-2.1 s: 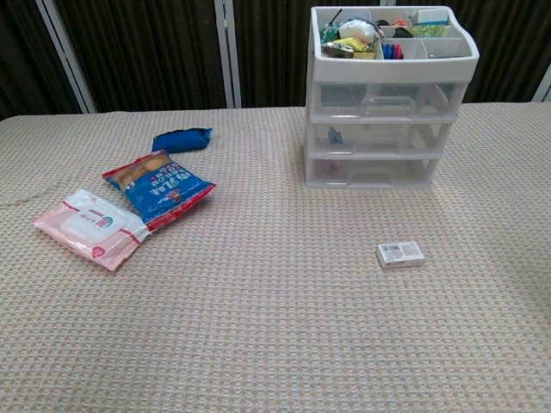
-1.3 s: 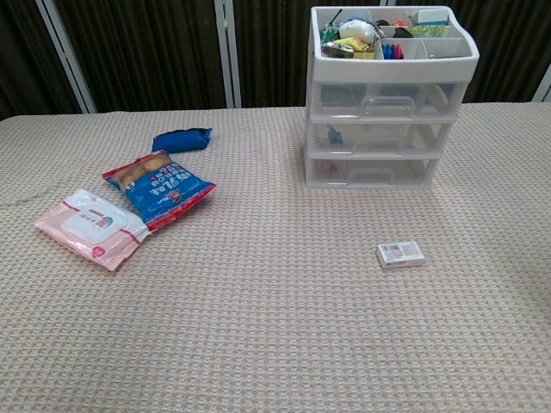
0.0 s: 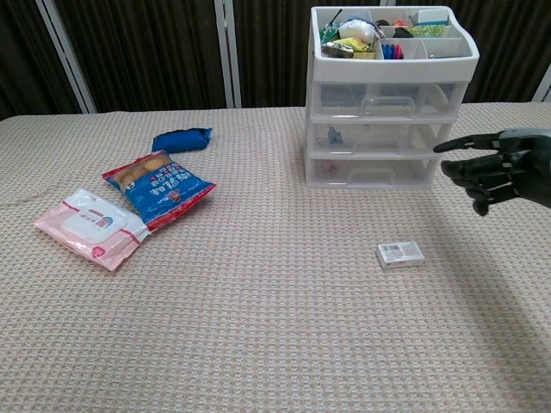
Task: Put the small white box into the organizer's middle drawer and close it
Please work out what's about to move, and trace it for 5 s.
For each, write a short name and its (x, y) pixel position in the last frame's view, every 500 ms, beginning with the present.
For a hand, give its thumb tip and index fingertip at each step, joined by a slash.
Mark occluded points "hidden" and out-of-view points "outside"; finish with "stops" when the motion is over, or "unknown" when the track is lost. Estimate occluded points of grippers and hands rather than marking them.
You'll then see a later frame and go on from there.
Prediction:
five-fingered robot hand: (443, 165)/(434, 150) (393, 164)/(389, 158) (379, 156)/(376, 158) (377, 145)/(373, 148) (373, 141)/(366, 144) (364, 146)/(356, 148) (359, 149)/(350, 152) (361, 147)/(352, 150) (367, 141)/(359, 144) (359, 142)/(351, 146) (356, 149)/(346, 152)

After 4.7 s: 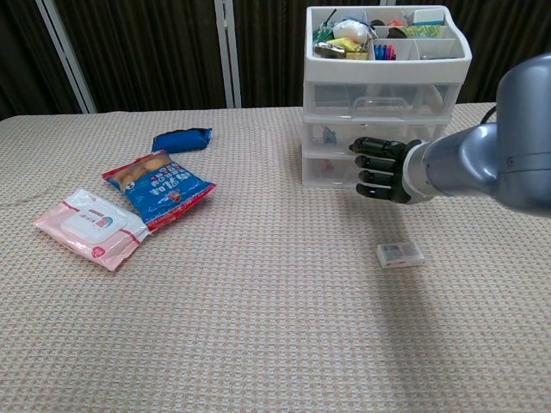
clear plastic middle drawer: (373, 133) (373, 140) (373, 140) (373, 140) (373, 140) (373, 143) (378, 152) (387, 162) (392, 169) stops
five-fingered robot hand: (357, 144)/(349, 147) (356, 152)/(344, 156) (365, 168)/(354, 172) (400, 150)/(393, 138) (405, 149)/(401, 134) (407, 152)/(404, 142) (414, 163)/(408, 160) (426, 174)/(420, 164) (430, 193)/(428, 162) (446, 234)/(441, 182) (452, 274)/(440, 223)

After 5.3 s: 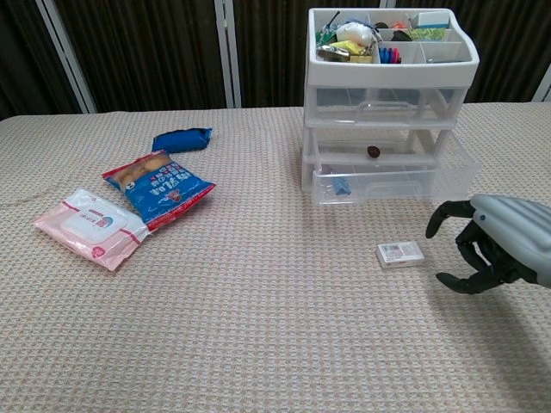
small white box: (400, 255) (400, 255) (402, 257) (405, 251) (406, 231) (417, 148) (397, 159) (391, 175) stops
five-fingered robot hand: (437, 275)/(428, 237) (413, 271)/(405, 238) (401, 270)/(394, 242) (402, 264)/(396, 240) (403, 243)/(398, 219) (415, 160)/(411, 136) (400, 154)/(397, 117) (413, 158)/(401, 107) (480, 216)/(425, 156) (486, 271)/(408, 216) (448, 274)/(375, 227)

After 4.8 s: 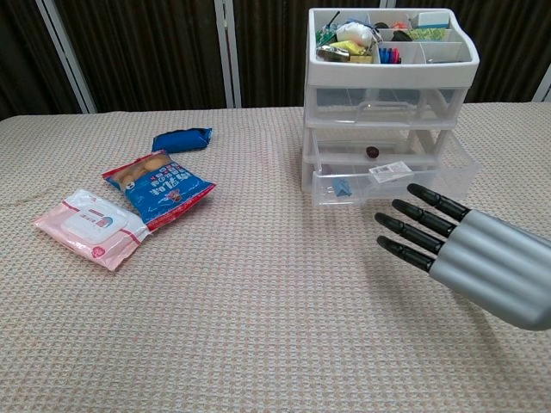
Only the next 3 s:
small white box: (391, 175) (386, 165) (381, 151) (378, 146) stops
clear plastic middle drawer: (392, 169) (387, 159) (381, 146) (379, 141) stops
five-fingered robot hand: (455, 288)/(377, 239) (439, 254)/(372, 208) (436, 236)/(375, 191) (433, 228)/(375, 186) (432, 232)/(371, 188) (443, 227)/(389, 148) outside

